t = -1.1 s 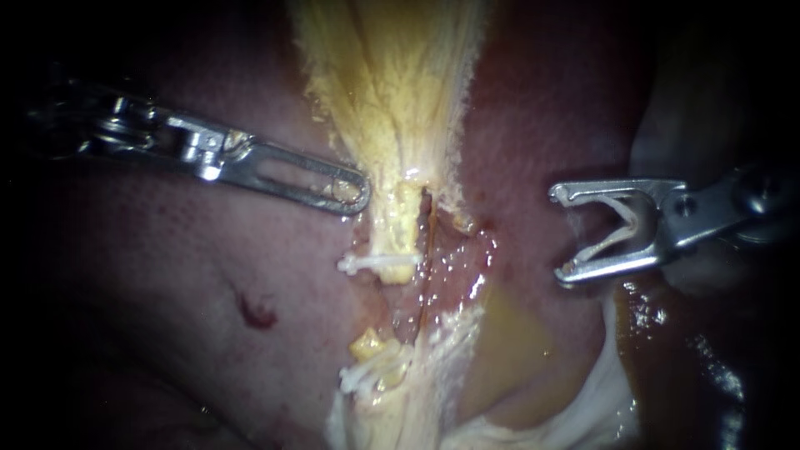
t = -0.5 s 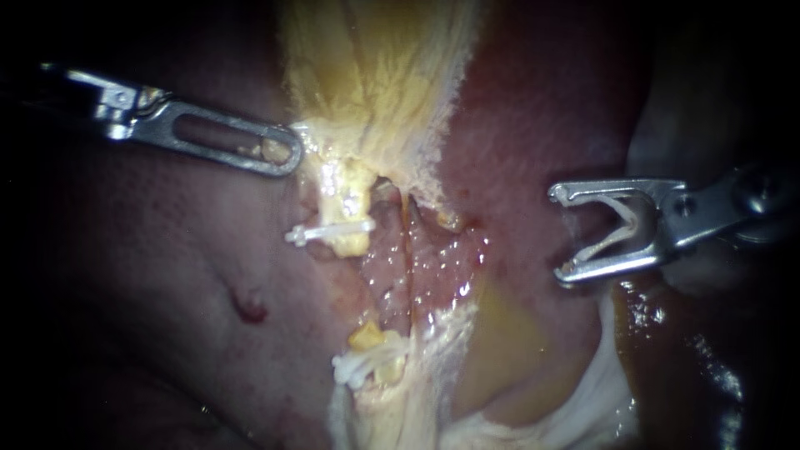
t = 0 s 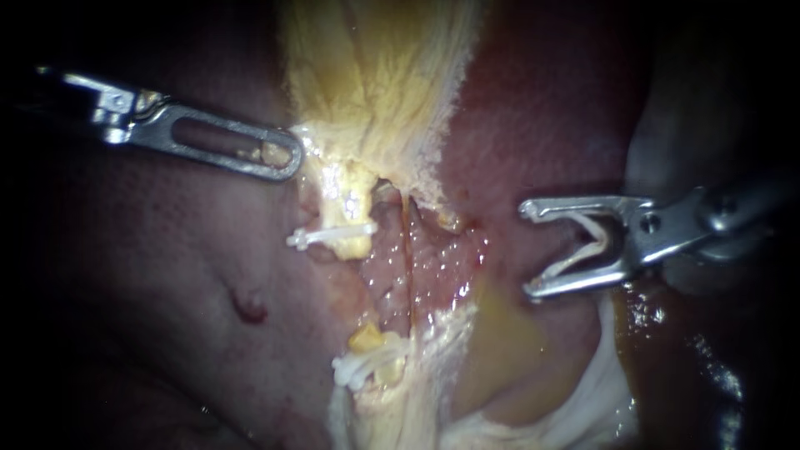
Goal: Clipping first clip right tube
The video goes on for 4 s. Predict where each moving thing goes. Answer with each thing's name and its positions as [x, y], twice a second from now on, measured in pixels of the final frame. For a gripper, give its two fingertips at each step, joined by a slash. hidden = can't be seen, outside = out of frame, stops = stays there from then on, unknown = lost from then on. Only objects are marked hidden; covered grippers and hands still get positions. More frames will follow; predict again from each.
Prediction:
white surgical clip: [572, 245] [490, 286] [444, 297] [428, 315] [424, 327] [422, 344] stops
right gripper: [522, 207]/[528, 292] [448, 257]/[448, 331] [404, 271]/[405, 339] [384, 293]/[389, 358] [377, 303]/[386, 369] [374, 323]/[387, 389] [374, 333]/[384, 380] [374, 342]/[380, 371] [374, 350]/[378, 364]

